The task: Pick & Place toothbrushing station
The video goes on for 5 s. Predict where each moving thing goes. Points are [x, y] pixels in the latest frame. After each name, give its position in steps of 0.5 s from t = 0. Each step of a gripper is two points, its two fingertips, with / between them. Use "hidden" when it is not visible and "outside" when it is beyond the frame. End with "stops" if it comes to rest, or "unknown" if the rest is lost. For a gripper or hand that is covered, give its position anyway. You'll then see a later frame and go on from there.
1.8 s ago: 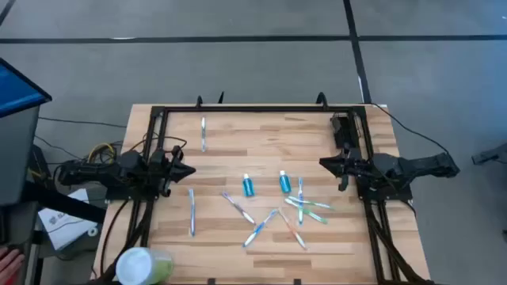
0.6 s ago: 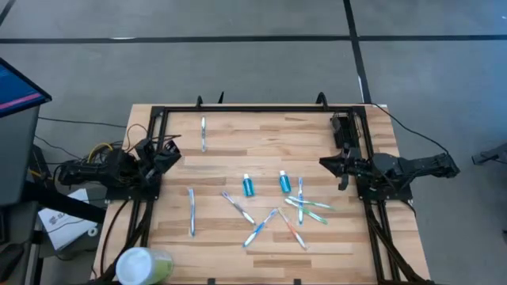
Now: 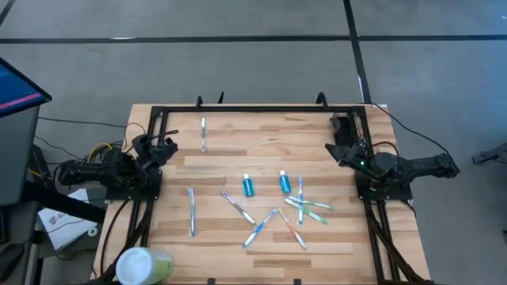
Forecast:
robot's left gripper: [178, 145]/[178, 145] [184, 149]/[184, 149] [192, 152]/[192, 152] [201, 153]/[201, 153] [222, 160]/[222, 160] [214, 139]/[214, 139] [214, 133]/[214, 133] [206, 128]/[206, 128] [201, 128]/[206, 128] [216, 119]/[221, 118] [202, 126]/[207, 125]
robot's right gripper: [326, 144]/[326, 144] [333, 133]/[332, 134] [349, 122]/[347, 122] [338, 126]/[337, 126] [327, 128]/[327, 127] [319, 129]/[320, 129] [309, 132]/[310, 131] [306, 134]/[307, 133] stops

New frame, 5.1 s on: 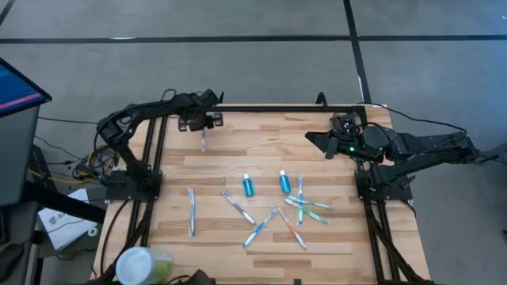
purple and white wrapped toothbrush: [204, 134] [204, 134] [204, 134] [205, 134] [208, 134] [212, 134] [222, 136] [234, 132] [246, 128] [237, 151] [235, 178]
robot's left gripper: [203, 130]/[209, 129] [199, 130]/[208, 128] [201, 134]/[209, 132] [202, 136]/[209, 135] [207, 134]/[208, 134] [211, 134]/[211, 134] [222, 138]/[222, 138] [239, 125]/[239, 125] [243, 133]/[243, 133] [235, 155]/[235, 155] [230, 174]/[230, 174]
robot's right gripper: [306, 135]/[307, 133] [306, 135]/[307, 134] [306, 135]/[307, 134] [306, 135]/[307, 134] [305, 137]/[307, 136] [305, 139]/[306, 138] [304, 144]/[305, 143] [303, 148]/[304, 148] [302, 152]/[300, 155] [276, 168]/[276, 180] [273, 156]/[272, 165]

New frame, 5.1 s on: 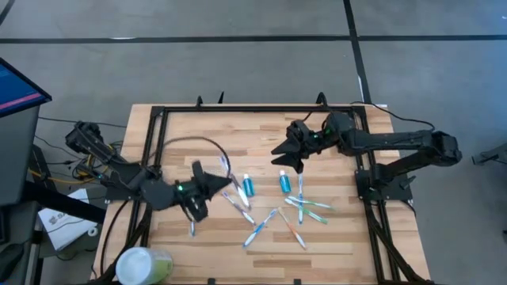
purple and white wrapped toothbrush: [235, 183] [244, 191] [246, 189] [248, 186] [250, 183] [250, 183] [249, 180] [248, 173] [259, 157] [270, 140] [276, 131]
robot's left gripper: [232, 181]/[232, 181] [244, 194]/[244, 194] [242, 185]/[242, 185] [245, 183]/[245, 183] [246, 181]/[246, 181] [246, 181]/[246, 181] [244, 176]/[245, 178] [236, 173]/[239, 182] [222, 154]/[229, 165] [237, 152]/[238, 160] [247, 148]/[248, 154]
robot's right gripper: [272, 153]/[272, 162] [251, 167]/[251, 175] [240, 172]/[240, 179] [239, 174]/[240, 178] [239, 174]/[239, 177] [239, 174]/[239, 175] [239, 174]/[239, 174] [239, 164]/[239, 165] [249, 140]/[249, 140] [267, 121]/[266, 121] [275, 118]/[275, 117]

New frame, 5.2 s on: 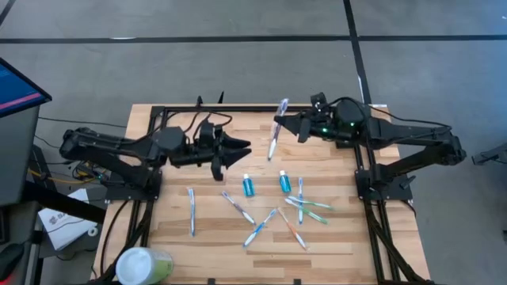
purple and white wrapped toothbrush: [278, 130] [289, 124] [297, 125] [299, 134] [300, 136] [310, 126] [344, 105] [364, 99] [364, 99] [360, 99] [359, 99]
robot's left gripper: [251, 142]/[252, 148] [264, 132]/[264, 136] [264, 101]/[263, 104] [274, 123]/[272, 126] [282, 131]/[282, 131] [289, 112]/[289, 112] [293, 135]/[293, 135] [289, 159]/[289, 159] [288, 164]/[288, 164] [287, 168]/[287, 168] [268, 153]/[269, 153]
robot's right gripper: [276, 117]/[276, 117] [288, 112]/[288, 112] [299, 110]/[299, 109] [296, 127]/[296, 126] [297, 123]/[297, 123] [304, 116]/[305, 116] [343, 93]/[344, 93] [368, 88]/[369, 88] [369, 89]/[370, 89] [363, 86]/[363, 86] [364, 85]/[365, 85]

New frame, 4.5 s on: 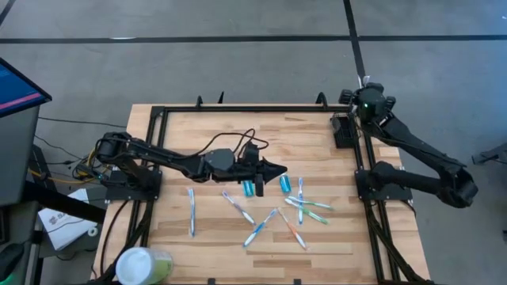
purple and white wrapped toothbrush: [360, 99] [359, 99] [359, 100] [358, 102] [357, 104] [356, 106] [356, 108] [355, 110] hidden hidden hidden
robot's left gripper: [287, 168]/[287, 168] [268, 153]/[269, 153] [267, 153]/[267, 153] [267, 155]/[267, 155] [267, 155]/[267, 155] [267, 155]/[267, 155] [267, 162]/[267, 162] [268, 156]/[268, 156] stops
robot's right gripper: [363, 86]/[363, 86] [364, 85]/[365, 85] [363, 88]/[364, 88] [363, 88]/[364, 88] [362, 92]/[362, 92] [357, 93]/[358, 93] [362, 94]/[362, 94] [357, 100]/[358, 100] [357, 101]/[357, 101] [353, 101]/[358, 103] [350, 97]/[362, 102]

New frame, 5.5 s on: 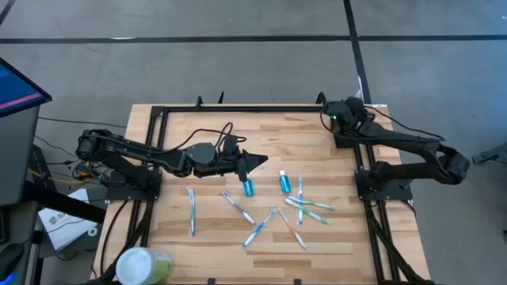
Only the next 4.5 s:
robot's left gripper: [268, 158]/[268, 158] [268, 160]/[268, 160] [257, 168]/[257, 168] [251, 189]/[251, 189] [250, 192]/[250, 192] [249, 193]/[249, 194] [247, 201]/[247, 201] [246, 204]/[246, 204] stops
robot's right gripper: [341, 100]/[354, 104] [322, 109]/[332, 107] [310, 136]/[313, 132] [316, 159]/[312, 156] [316, 194]/[312, 190] [310, 218]/[314, 210] [316, 210]/[319, 202] [307, 209]/[310, 199] [309, 209]/[312, 200] [311, 206]/[311, 205]

